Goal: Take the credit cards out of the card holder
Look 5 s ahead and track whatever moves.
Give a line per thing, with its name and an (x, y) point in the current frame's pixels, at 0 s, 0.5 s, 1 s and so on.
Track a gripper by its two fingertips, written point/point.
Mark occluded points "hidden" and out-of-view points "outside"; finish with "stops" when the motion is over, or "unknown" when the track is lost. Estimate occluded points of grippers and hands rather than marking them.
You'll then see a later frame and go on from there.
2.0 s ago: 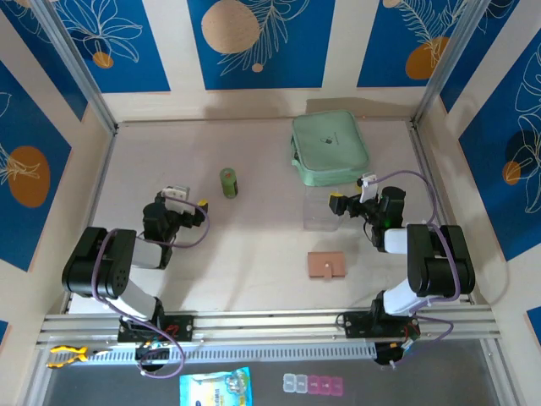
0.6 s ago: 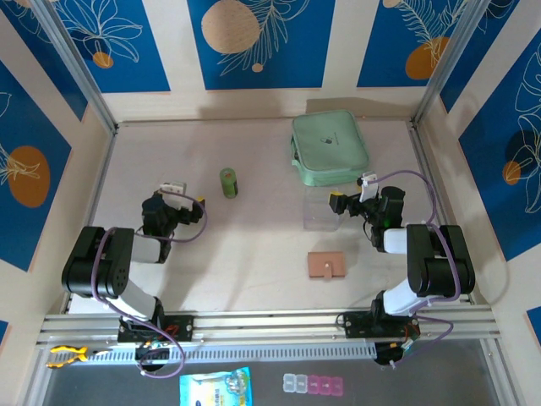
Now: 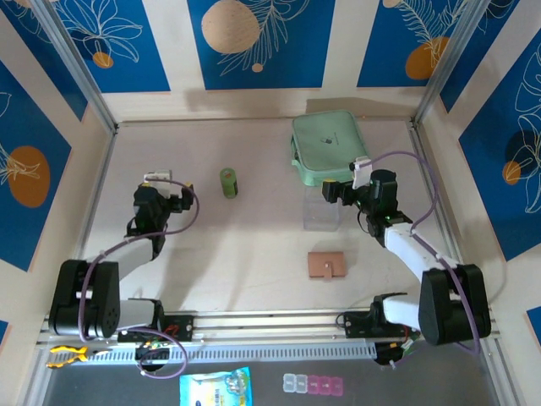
brown leather card holder: (326, 265) (326, 265) (326, 265) (326, 265) (325, 263) (323, 261) (318, 255) (286, 238) (264, 246) stops
robot's left gripper: (155, 184)/(185, 185) (150, 175)/(181, 171) (159, 185)/(189, 186) (161, 189)/(191, 192) (163, 189)/(192, 192) (163, 189)/(192, 192) (163, 190)/(192, 192) (164, 190)/(193, 192) (165, 190)/(194, 193) (173, 194)/(200, 194) (178, 196)/(205, 197)
robot's right gripper: (328, 182)/(354, 176) (331, 203)/(353, 215) (333, 232)/(343, 259) (331, 242)/(337, 272) (331, 253)/(336, 281) (333, 257)/(337, 278) (323, 242)/(332, 262) (281, 226)/(299, 236) (253, 238)/(274, 238) (253, 237)/(278, 235) (304, 212)/(326, 215)

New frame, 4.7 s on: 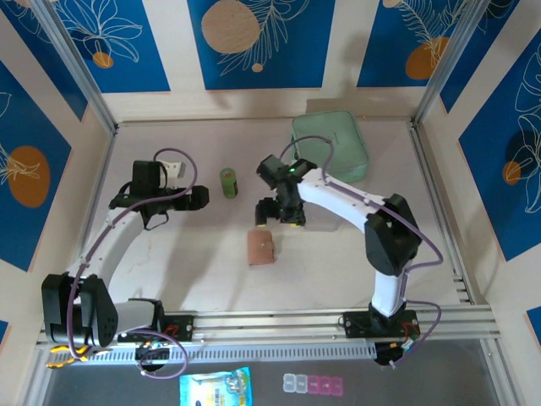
clear plastic box: (321, 209) (321, 209) (322, 209) (321, 207) (306, 202) (282, 192) (275, 190) stops
robot's left gripper: (180, 196)/(206, 195) (176, 196)/(203, 198) (175, 195)/(202, 198) (175, 195)/(202, 198) (175, 195)/(202, 198) (176, 195)/(203, 198) (177, 196)/(204, 197) (177, 196)/(204, 197) (178, 196)/(205, 197) (202, 206)/(224, 202) (235, 236)/(243, 231)
robot's right gripper: (265, 224)/(291, 224) (331, 205)/(345, 208) (338, 201)/(344, 202) (338, 201)/(340, 202) (324, 200)/(325, 200) (297, 187)/(298, 187) (291, 183)/(291, 183) (287, 186)/(288, 186) (285, 188)/(290, 188) (284, 192)/(290, 192) (270, 227)/(277, 227)

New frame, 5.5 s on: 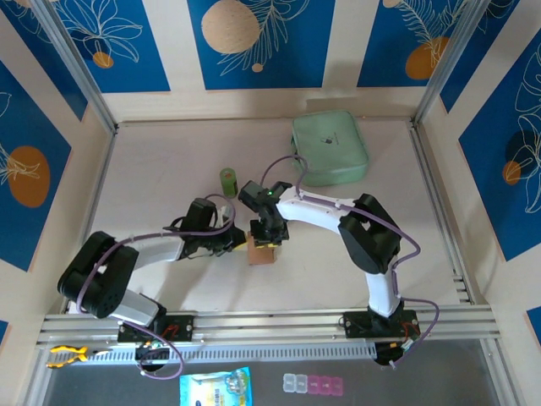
robot's left gripper: (248, 241)/(248, 241) (250, 245)/(250, 245) (251, 248)/(251, 248) (251, 249)/(251, 249) (251, 248)/(252, 247) (250, 244)/(252, 243) (249, 241)/(251, 239) (237, 233)/(240, 231) (228, 231)/(232, 228) (226, 234)/(230, 231) (238, 241)/(242, 238)
robot's right gripper: (263, 245)/(270, 244) (259, 246)/(269, 245) (263, 246)/(267, 245) (265, 244)/(266, 244) (275, 242)/(281, 241) (276, 246)/(281, 246) (276, 246)/(278, 246) (285, 241)/(286, 241) (283, 235)/(285, 235) (272, 235)/(273, 235) (302, 243)/(303, 243)

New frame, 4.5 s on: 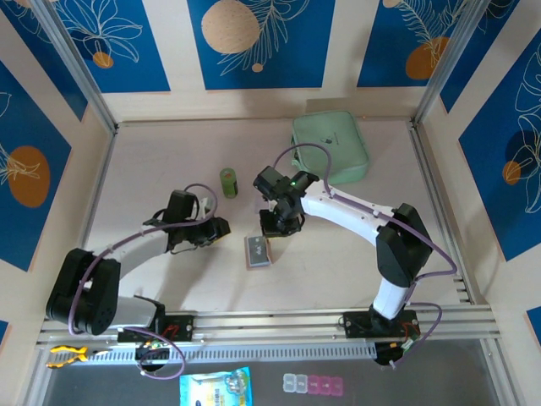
brown leather card holder: (262, 250) (269, 250) stops
robot's left gripper: (226, 234)/(230, 231) (237, 241)/(242, 238) (246, 247)/(249, 246) (246, 252)/(247, 251) stops
robot's right gripper: (272, 235)/(273, 235) (301, 243)/(303, 243) (306, 249)/(308, 249) (299, 249)/(304, 249) (300, 249)/(312, 248) (308, 246)/(322, 246) (305, 242)/(317, 241) (279, 238)/(288, 237) (278, 252)/(292, 250) stops

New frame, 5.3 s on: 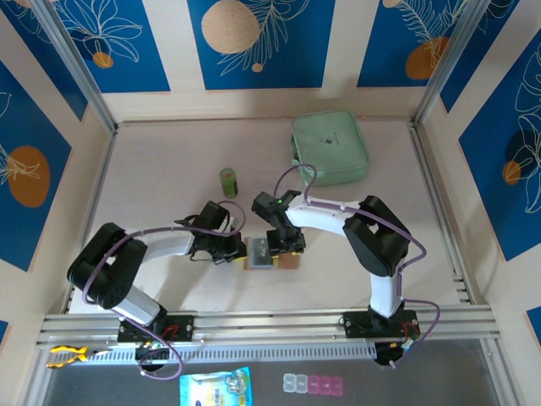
robot's left gripper: (246, 257)/(246, 257) (246, 257)/(246, 257) (246, 257)/(246, 257) (246, 257)/(246, 257) (246, 257)/(246, 257) (241, 258)/(241, 258) (249, 246)/(250, 246) (256, 250)/(256, 250) (255, 253)/(255, 253) stops
robot's right gripper: (280, 254)/(294, 252) (284, 250)/(300, 249) (283, 248)/(302, 247) (288, 244)/(308, 244) (288, 248)/(311, 245) (287, 249)/(310, 246) (284, 245)/(306, 244) (273, 237)/(290, 238) (265, 240)/(275, 241) (264, 245)/(271, 246) (264, 247)/(270, 248)

